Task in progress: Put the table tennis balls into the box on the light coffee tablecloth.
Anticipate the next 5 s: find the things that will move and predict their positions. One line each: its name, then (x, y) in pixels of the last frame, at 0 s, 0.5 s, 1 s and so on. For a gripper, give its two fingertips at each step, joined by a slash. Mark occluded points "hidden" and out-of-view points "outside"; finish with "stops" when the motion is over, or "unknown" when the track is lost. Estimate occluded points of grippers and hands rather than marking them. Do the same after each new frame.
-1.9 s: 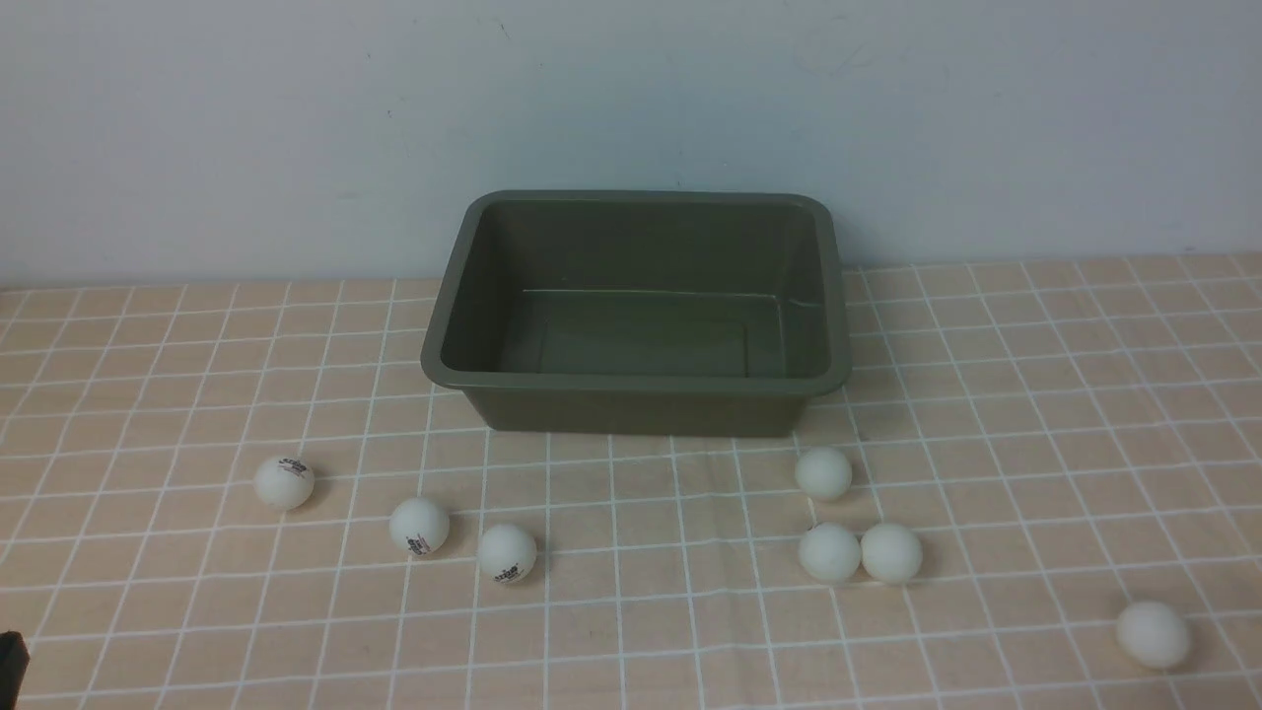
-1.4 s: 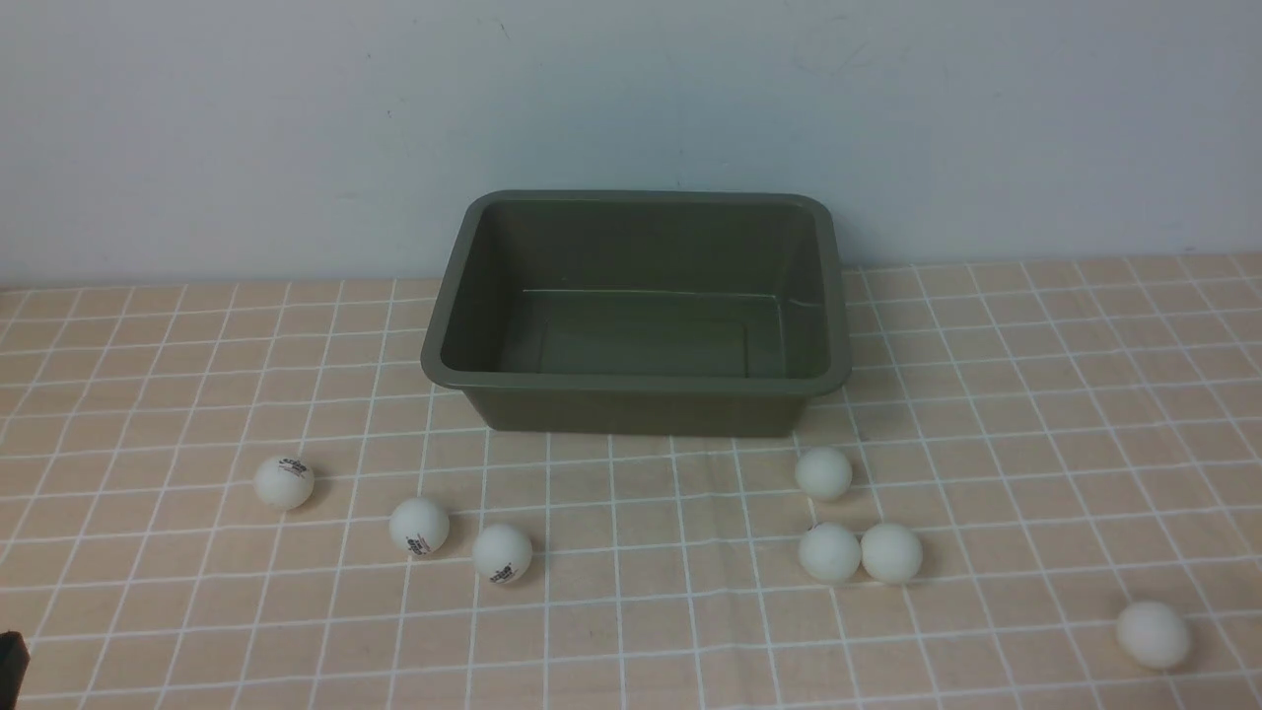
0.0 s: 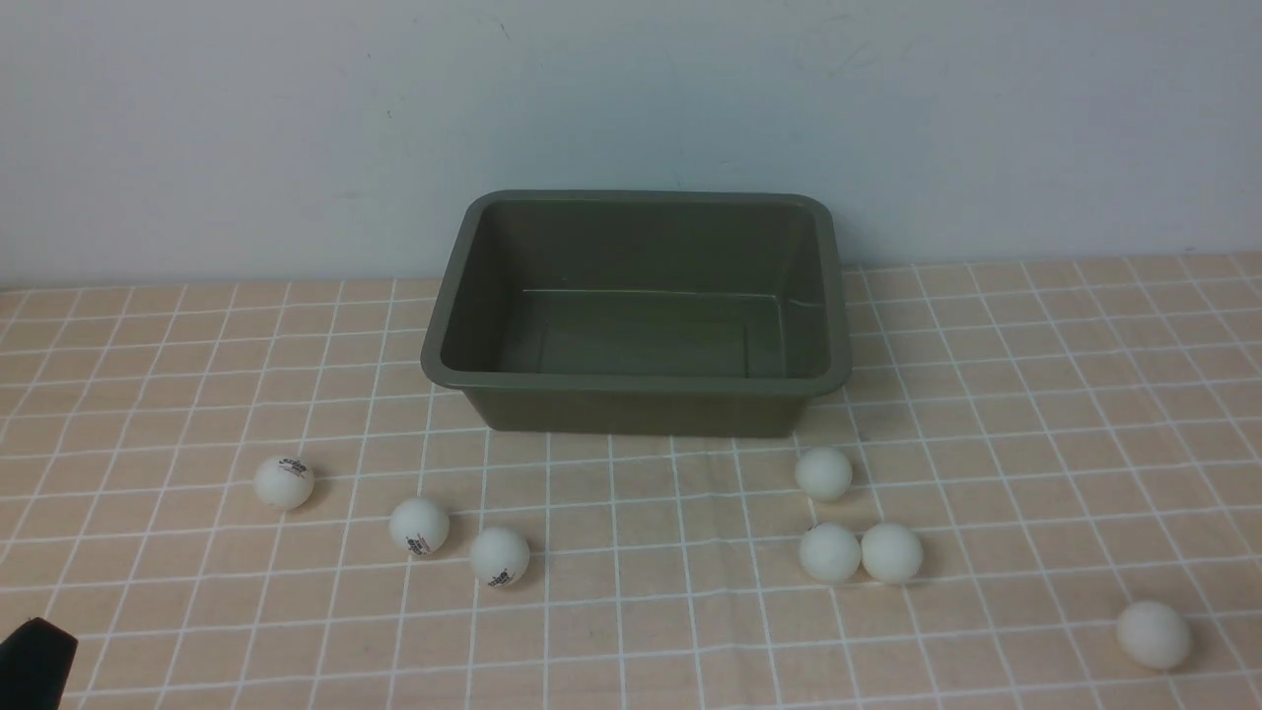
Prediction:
white table tennis ball: (1154, 635) (1154, 635) (1154, 635) (1154, 635) (1154, 635) (1154, 635) (1154, 635) (1154, 622) (1155, 588) (954, 264) (837, 322)
robot's left gripper: (41, 641)/(41, 641) outside (78, 486)/(78, 486) (237, 563)/(237, 563) (148, 576)/(148, 576) (184, 564)/(184, 564) stops
robot's right gripper: outside outside outside outside (1260, 594)/outside (1186, 529)/(1256, 526) (1115, 574)/(1203, 571) (1109, 618)/(1194, 614) (1124, 631)/(1186, 629) (913, 256)/(961, 262) (721, 304)/(766, 298)

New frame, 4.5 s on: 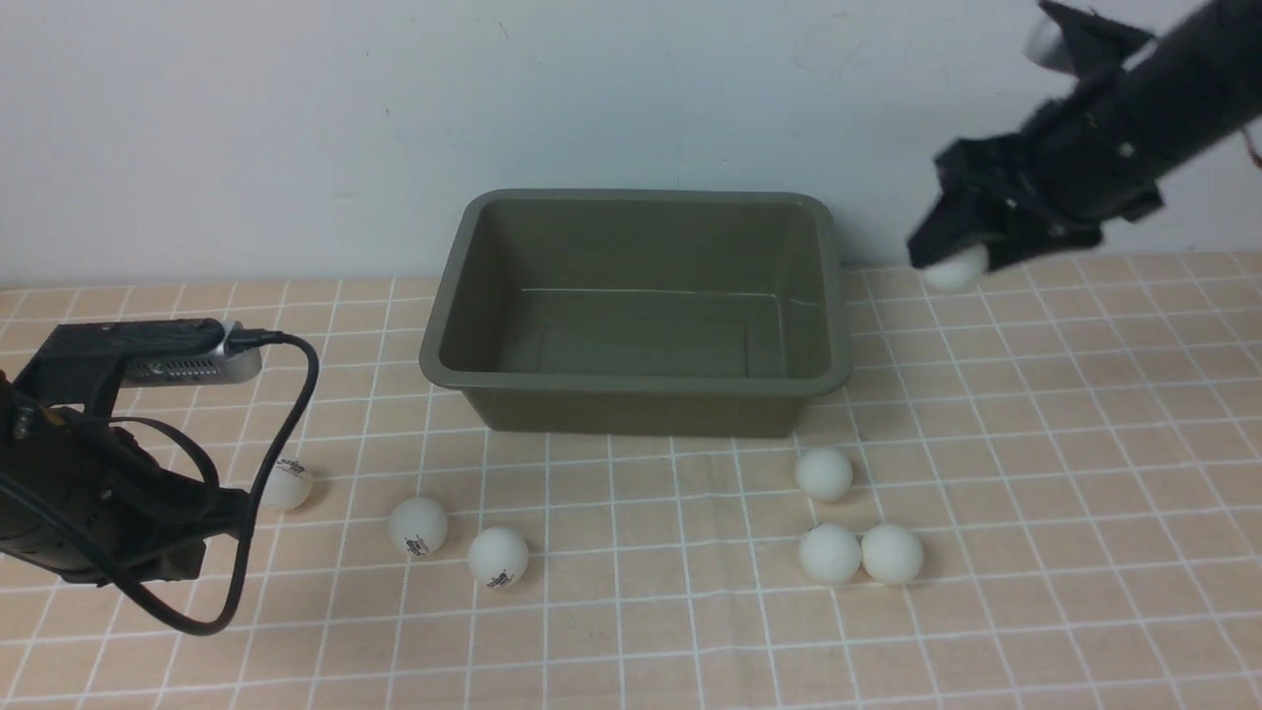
white table tennis ball: (954, 264) (837, 322) (720, 381) (668, 394) (647, 392) (662, 392) (676, 391) (688, 391) (685, 391) stops
white table tennis ball with logo: (284, 483) (284, 483) (284, 483) (284, 483) (284, 483) (324, 400) (364, 317) (415, 261) (506, 316) (584, 360) (606, 366)
robot's left gripper: (190, 562)/(190, 562) (190, 562)/(190, 562) (197, 526)/(215, 527) (189, 430)/(269, 438) (254, 426)/(324, 433) (244, 482)/(314, 490) (252, 462)/(302, 468) (464, 239)/(510, 251) (552, 292)/(598, 308) (523, 254)/(575, 277) (340, 100)/(394, 105)
robot's right gripper: (913, 256)/(961, 262) (721, 304)/(766, 298) (698, 330)/(753, 322) (753, 195)/(815, 192) outside (1129, 80)/(1226, 72) (1131, 79)/(1228, 72) (1094, 385)/(1178, 370) (961, 529)/(1017, 490) (909, 582)/(953, 537) (889, 568)/(932, 525)

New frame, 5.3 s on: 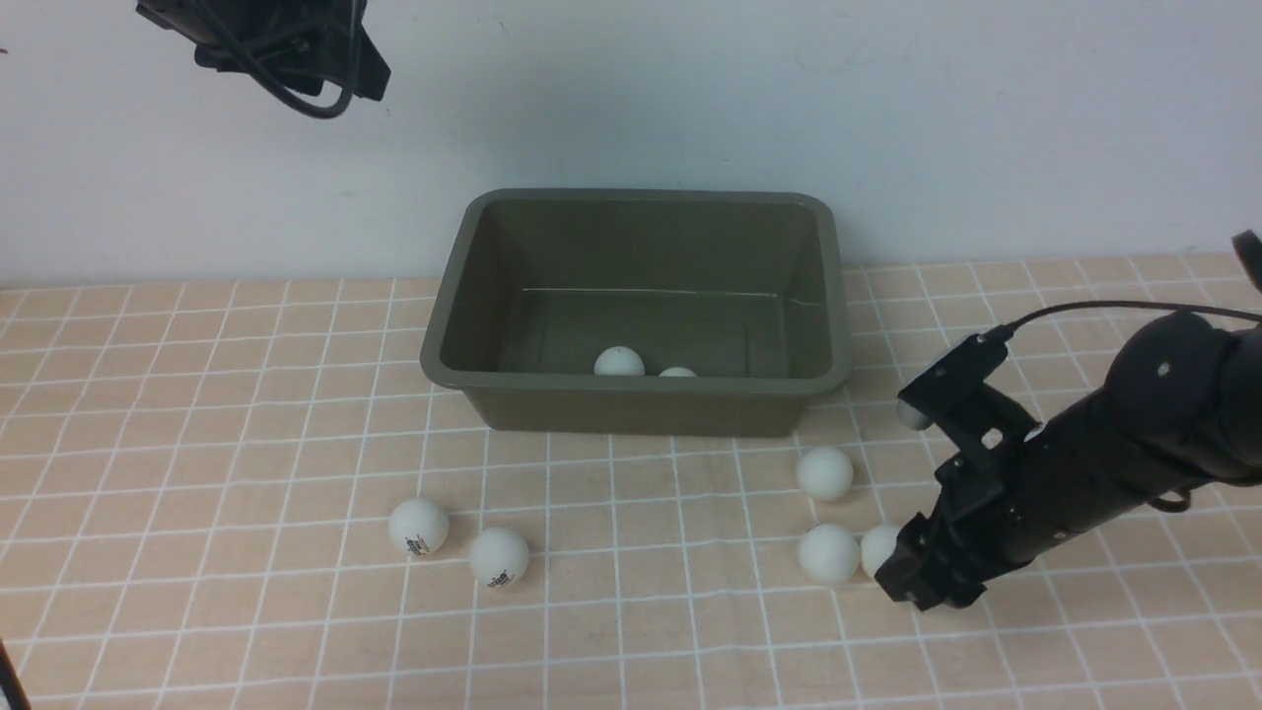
white table tennis ball: (891, 552) (889, 534) (868, 402) (759, 287) (709, 264) (697, 318) (686, 344) stops
white table tennis ball with logo: (418, 527) (418, 527) (418, 527) (418, 527) (418, 527) (418, 527) (413, 525) (404, 523) (484, 395) (564, 268) (612, 339)
robot's left gripper: (322, 79)/(377, 83) (257, 92)/(317, 104) (201, 312)/(260, 324) (273, 443)/(323, 444) (375, 462)/(422, 479) (376, 494)/(422, 511) (397, 512)/(441, 525) (396, 526)/(437, 537) (469, 242)/(513, 257) (554, 253)/(598, 267) (555, 248)/(598, 260)
robot's right gripper: (890, 587)/(923, 553) (891, 563)/(920, 535) (882, 437)/(913, 412) (726, 249)/(760, 233) (697, 294)/(732, 283) (688, 300)/(733, 286) (688, 269)/(735, 254) (774, 88)/(836, 71) (942, 379)/(1010, 356) (828, 540)/(893, 513) (817, 555)/(881, 533)

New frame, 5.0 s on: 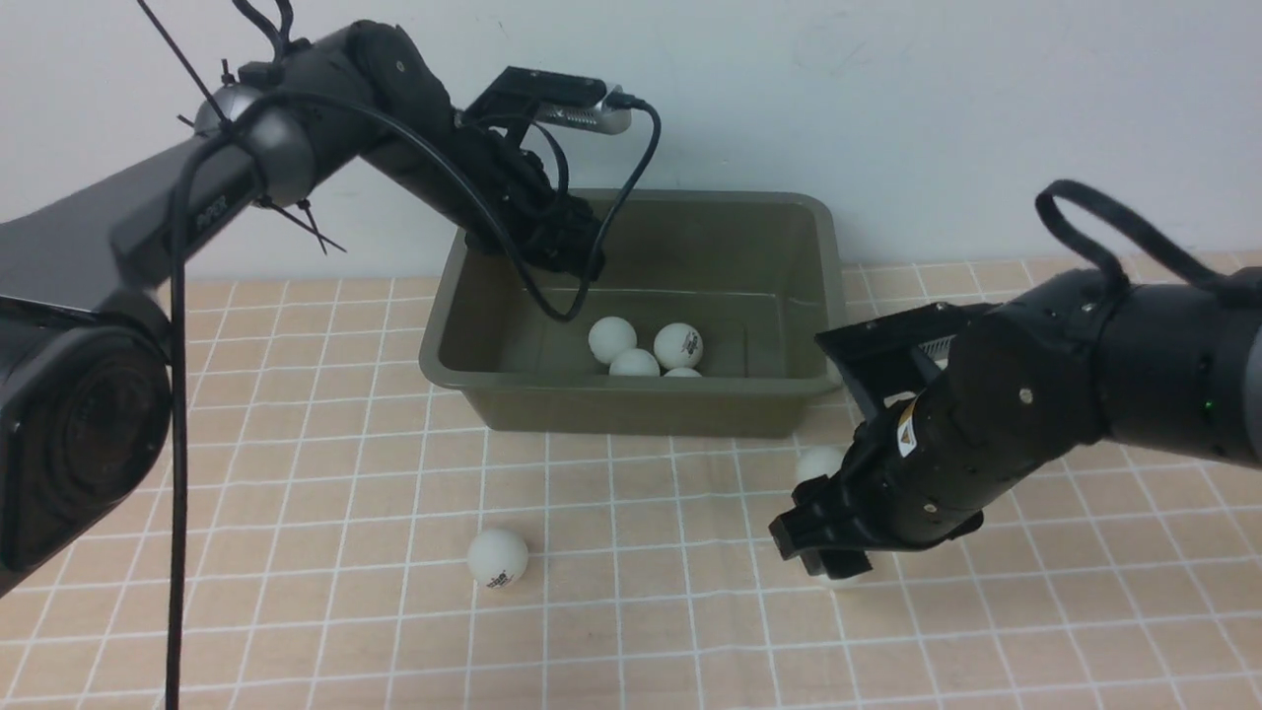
white table tennis ball with logo: (611, 339) (628, 338) (633, 337) (633, 337) (633, 337) (633, 337) (621, 343) (604, 351) (588, 359) (583, 368) (581, 378)
white table tennis ball: (836, 558) hidden (824, 558) (732, 315) (718, 261) (704, 306) hidden hidden hidden hidden hidden
robot's left gripper: (557, 253)/(600, 266) (425, 150)/(472, 158) (358, 231)/(410, 242) (381, 509)/(434, 528) (454, 495)/(504, 532) (468, 515)/(515, 550) (487, 541)/(539, 583) (475, 552)/(526, 597) (464, 428)/(505, 465) (566, 272)/(611, 297) (550, 263)/(598, 277)
robot's right gripper: (819, 555)/(883, 532) (799, 566)/(856, 546) (802, 559)/(853, 541) (704, 310)/(755, 289) (696, 255)/(740, 241) (679, 291)/(721, 279) (673, 302)/(731, 285) (676, 297)/(734, 279) (815, 65)/(892, 40) (974, 411)/(1047, 379) (906, 482)/(970, 453)

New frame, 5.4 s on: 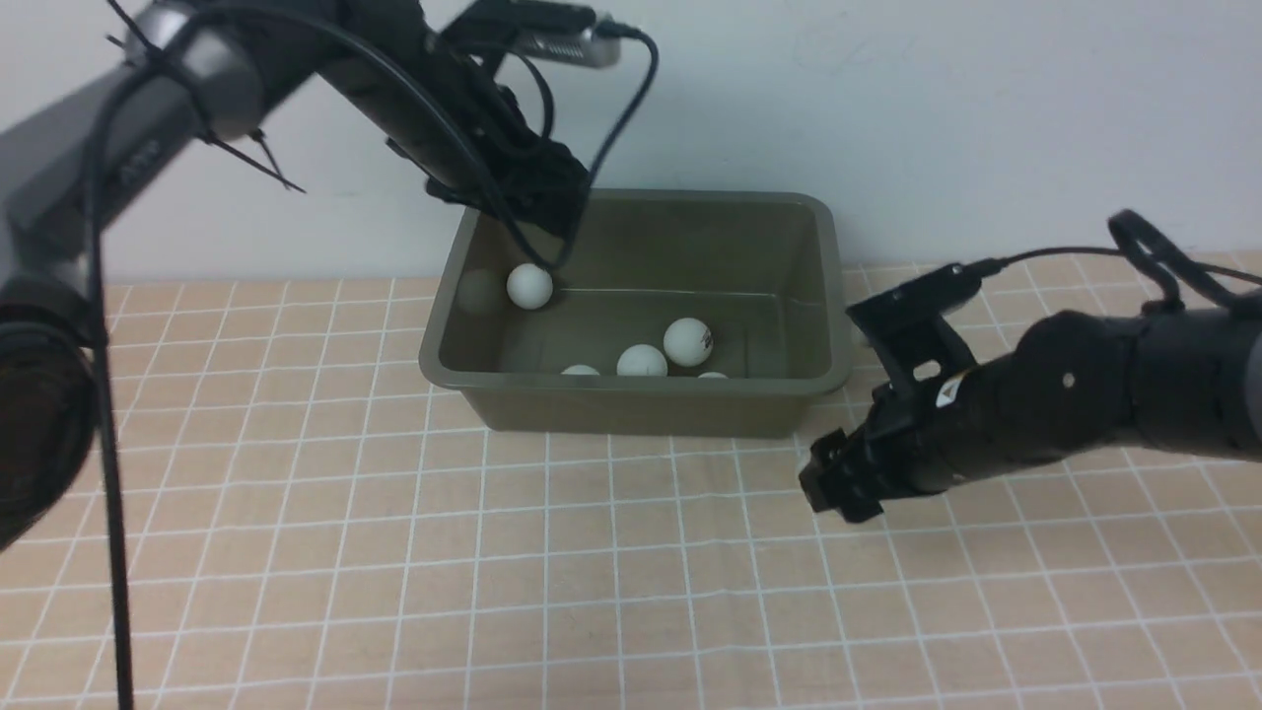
white table tennis ball: (712, 392) (682, 391) (680, 389) (687, 390) (691, 392) hidden (708, 392) (700, 392) (686, 391) stops
white table tennis ball: (688, 341) (688, 341) (688, 341) (688, 341) (691, 339) (693, 321) (687, 310) (668, 316) (649, 321) (639, 326) (636, 330)
white table tennis ball: hidden hidden hidden (724, 235) (695, 302) (678, 362) (678, 355) stops
robot's left gripper: (520, 207)/(569, 221) (469, 170)/(520, 183) (403, 94)/(459, 111) (205, 60)/(262, 76) (97, 188)/(165, 214) (85, 393)/(135, 415) (186, 569)/(186, 569) (251, 592)/(251, 592) (233, 603)/(233, 604) (180, 589)/(181, 590) outside
robot's right gripper: (816, 485)/(874, 455) (802, 490)/(853, 465) (815, 526)/(858, 508) (768, 231)/(815, 213) (669, 295)/(708, 281) (735, 211)/(778, 188) outside outside outside stops

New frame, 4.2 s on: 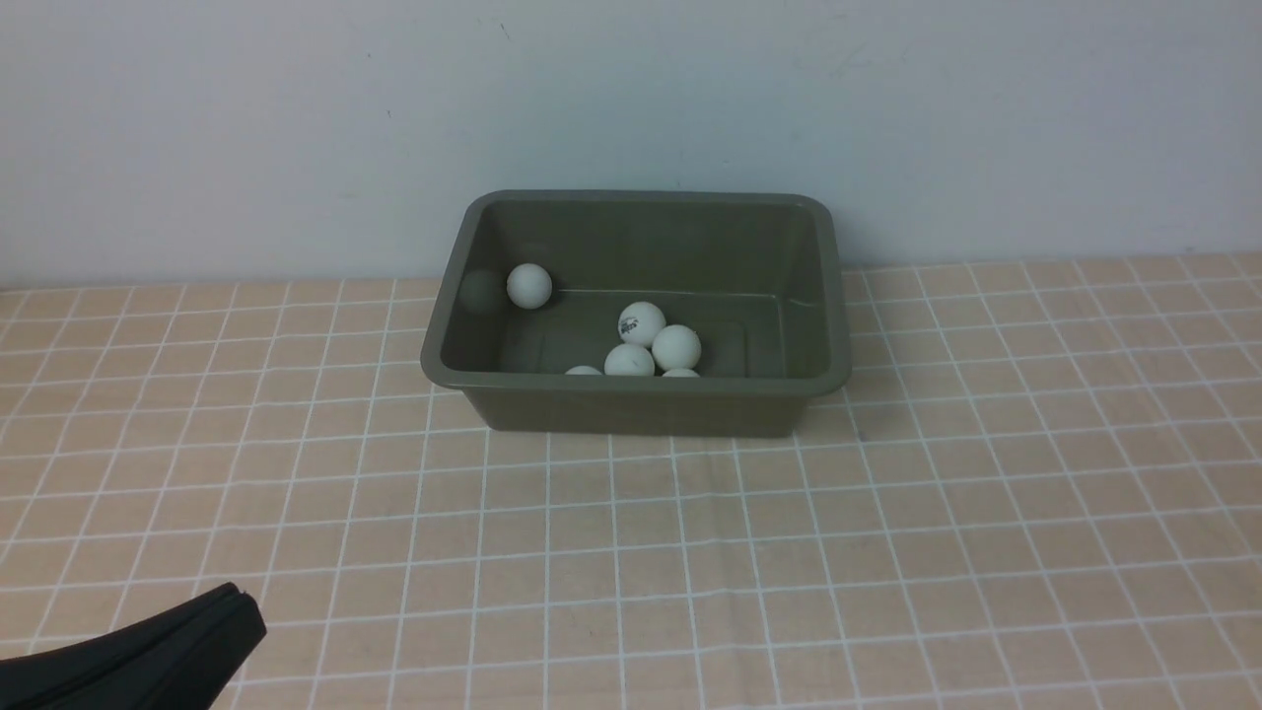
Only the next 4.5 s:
robot's left gripper: (233, 603)/(233, 604) (42, 561)/(42, 561) outside outside (24, 644)/(25, 644) (33, 652)/(34, 652) stops

